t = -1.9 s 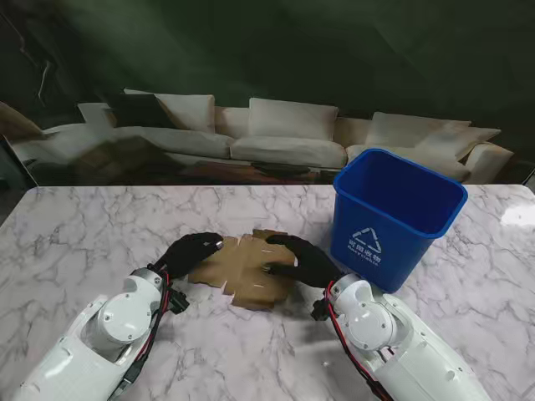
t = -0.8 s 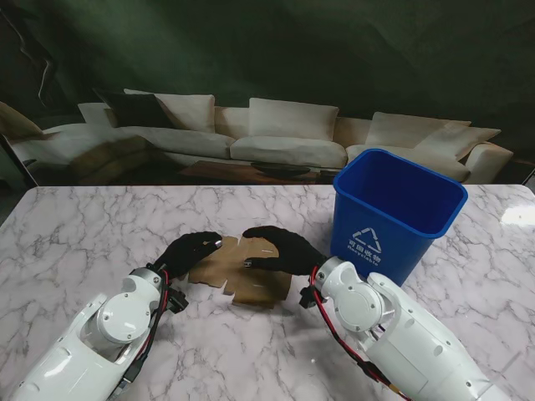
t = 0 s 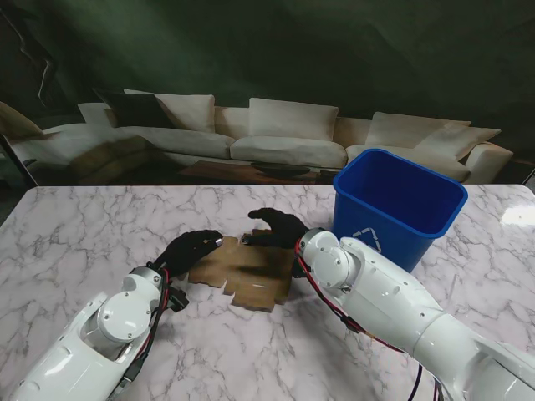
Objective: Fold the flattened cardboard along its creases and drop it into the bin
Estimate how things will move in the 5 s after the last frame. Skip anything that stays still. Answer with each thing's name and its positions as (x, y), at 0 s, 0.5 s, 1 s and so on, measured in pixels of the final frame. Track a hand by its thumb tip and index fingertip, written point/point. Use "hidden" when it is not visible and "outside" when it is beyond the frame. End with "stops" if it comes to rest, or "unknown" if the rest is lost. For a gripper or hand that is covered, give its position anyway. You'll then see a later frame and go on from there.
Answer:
brown flattened cardboard: (242, 269) (242, 269) (242, 269) (242, 269) (240, 272) (238, 280) (237, 287) (237, 291) stops
right hand: (242, 241)/(249, 215) (251, 243)/(257, 215) (257, 245)/(262, 217) (259, 247)/(266, 226) (264, 243)/(264, 230) (268, 251)/(267, 239) (273, 259)/(271, 249) (269, 260)/(271, 246) (261, 257)/(271, 235) (258, 299)/(262, 270) (259, 329)/(259, 302)

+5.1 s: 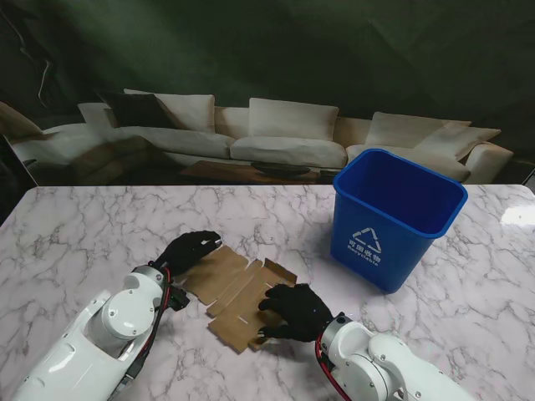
brown flattened cardboard: (238, 294) (240, 292) (246, 285) (247, 284) (247, 283) (250, 285) (252, 286) (253, 284) (252, 284) (252, 279) (255, 286)
left hand: (219, 242)/(218, 236) (215, 240)/(213, 233) (203, 233)/(198, 227) (210, 234)/(205, 228) (217, 239)/(212, 232) (229, 241)/(226, 235) (237, 242)/(235, 236) (241, 228)/(242, 221) (240, 230)/(239, 226) (243, 220)/(247, 215) (260, 231)/(267, 225)
right hand: (259, 333)/(259, 307) (255, 340)/(255, 313) (256, 334)/(258, 308) (257, 333)/(258, 307) (256, 331)/(257, 306) (254, 329)/(257, 305) (253, 328)/(256, 304) (252, 327)/(255, 303) (252, 327)/(254, 302) (251, 324)/(252, 300) (250, 322)/(252, 298)

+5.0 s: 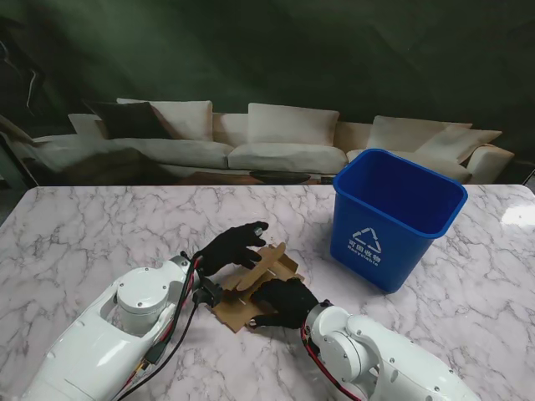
left hand: (260, 231)/(267, 225) (267, 258)/(268, 253) (265, 257)/(265, 252) (265, 255)/(264, 251) (264, 255)/(264, 251) (258, 250)/(257, 246) (250, 243)/(248, 239) (250, 244)/(247, 240) (250, 247)/(245, 240) (249, 250)/(242, 239) (253, 257)/(246, 242)
right hand: (250, 322)/(252, 298) (251, 323)/(254, 298) (267, 329)/(270, 310) (260, 329)/(259, 303) (260, 333)/(257, 306) (258, 334)/(255, 307) (255, 332)/(254, 306) (254, 332)/(253, 306) (253, 330)/(251, 305) stops

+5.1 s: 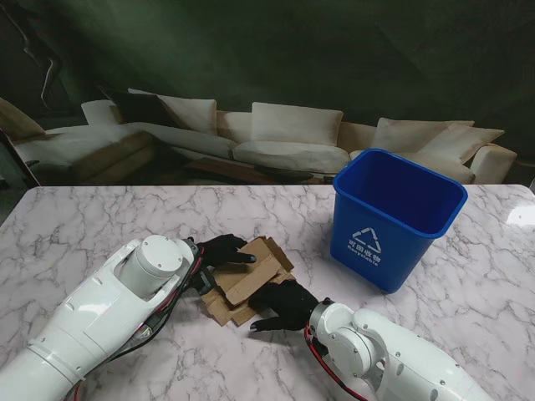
brown flattened cardboard: (247, 280) (245, 278) (235, 266) (231, 246) (238, 246) (241, 246) (245, 246) (249, 244) (253, 234) (270, 182) (331, 135)
left hand: (254, 258)/(247, 243) (243, 263)/(243, 242) (231, 249)/(235, 230) (222, 229)/(228, 209) (227, 232)/(233, 211) (231, 233)/(235, 213) (232, 233)/(236, 214) (234, 236)/(235, 216) (233, 235)/(233, 217) (226, 231)/(226, 213) (226, 233)/(226, 217)
right hand: (251, 327)/(249, 303) (251, 327)/(249, 304) (255, 328)/(255, 304) (249, 317)/(257, 293) (246, 297)/(264, 264) (240, 272)/(265, 244) (243, 254)/(269, 231) (247, 247)/(269, 226) (251, 234)/(270, 213) (272, 184)/(294, 161) (331, 137)/(357, 113)

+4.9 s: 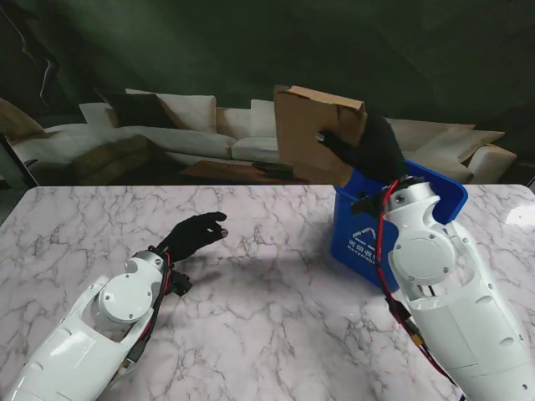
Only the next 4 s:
brown flattened cardboard: (318, 134) (393, 139) (391, 160) (385, 216) stops
left hand: (226, 233)/(226, 216) (227, 234)/(227, 218) (230, 236)/(230, 221) (230, 235)/(231, 220) (229, 230)/(230, 218) (228, 225)/(230, 214) (230, 232)/(232, 222) (232, 239)/(234, 231) (232, 241)/(234, 233)
right hand: (318, 137)/(344, 113) (391, 139)/(414, 116) (393, 161)/(415, 134) (384, 159)/(391, 127) (354, 150)/(355, 115) (270, 182)/(259, 152) (277, 209)/(270, 186) (285, 237)/(282, 221) (286, 241)/(283, 227)

